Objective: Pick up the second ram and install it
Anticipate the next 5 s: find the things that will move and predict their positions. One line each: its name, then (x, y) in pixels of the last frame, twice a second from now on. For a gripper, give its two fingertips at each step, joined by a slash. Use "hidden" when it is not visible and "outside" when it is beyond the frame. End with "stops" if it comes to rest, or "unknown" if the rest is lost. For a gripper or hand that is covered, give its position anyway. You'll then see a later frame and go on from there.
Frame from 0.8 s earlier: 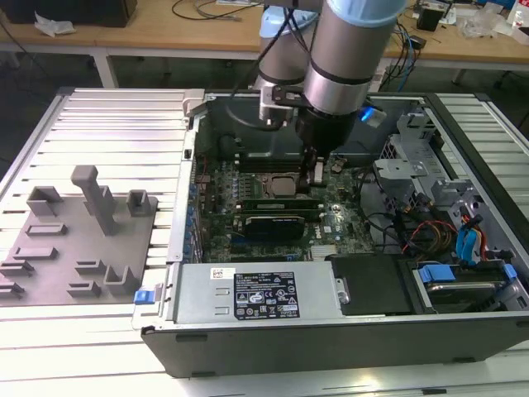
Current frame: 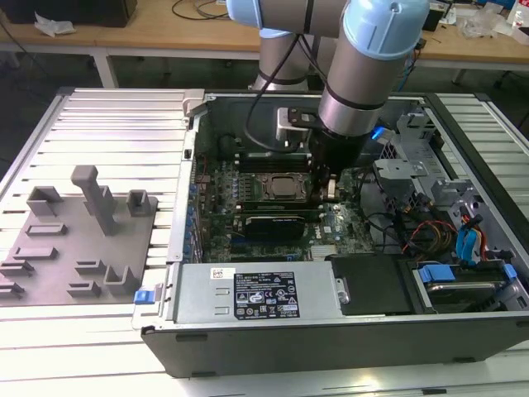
gripper: (306, 207)/(306, 207) (306, 204)/(306, 204) (305, 204)/(305, 204) (305, 205)/(305, 205) (299, 202)/(299, 202) (275, 203)/(275, 203) (255, 203)/(255, 204) (250, 204)/(250, 204) (251, 204)/(251, 205) (268, 201)/(268, 201) (272, 188)/(272, 189)

